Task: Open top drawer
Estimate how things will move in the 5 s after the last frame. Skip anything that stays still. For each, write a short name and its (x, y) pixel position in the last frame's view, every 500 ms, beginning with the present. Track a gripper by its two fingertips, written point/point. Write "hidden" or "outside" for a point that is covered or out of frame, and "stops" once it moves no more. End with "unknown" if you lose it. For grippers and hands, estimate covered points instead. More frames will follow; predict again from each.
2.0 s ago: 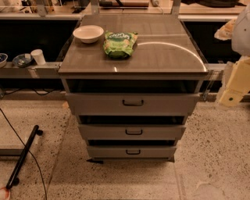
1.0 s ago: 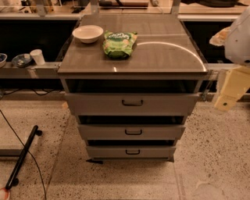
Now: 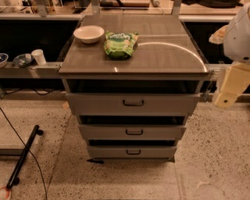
robot gripper: (211, 41)/(218, 107) (214, 40)/(220, 107) (218, 39)/(224, 107) (220, 38)/(226, 107) (216, 38)/(225, 107) (209, 38)/(222, 107) (201, 37)/(218, 107) (203, 37)/(220, 106) (204, 35)/(222, 104) (208, 33)/(225, 102) (209, 31)/(227, 100)

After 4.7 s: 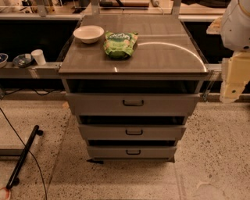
robot gripper: (209, 32)/(226, 101) (209, 31)/(227, 100) (210, 30)/(229, 98) (212, 29)/(231, 98) (213, 28)/(233, 96) (215, 25)/(235, 94) (216, 24)/(235, 92) (215, 23)/(235, 91) (215, 23)/(235, 90) (217, 22)/(237, 89) (220, 21)/(240, 87)

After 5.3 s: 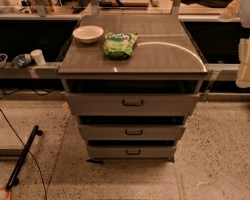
robot gripper: (221, 20)/(241, 86) (224, 19)/(243, 86) (231, 16)/(248, 85) (237, 12)/(248, 84) (232, 17)/(247, 85) (227, 27)/(241, 79) (227, 44)/(232, 61) (228, 50)/(230, 53) (228, 49)/(231, 53) (229, 44)/(233, 56) (229, 30)/(241, 68)

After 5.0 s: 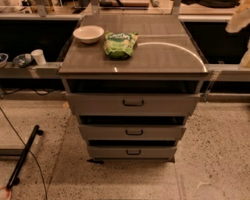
robot gripper: (229, 30)/(241, 68) (232, 42)/(236, 51) (234, 44)/(237, 48) outside outside outside outside outside (241, 68)/(243, 72) (232, 80)/(234, 85) (225, 85)/(227, 90)

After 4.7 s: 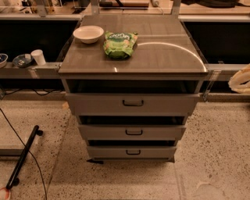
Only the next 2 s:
robot gripper: (229, 83)/(231, 88) (223, 86)/(225, 92) (219, 87)/(221, 93) (216, 87)/(218, 92) (212, 86)/(214, 92)

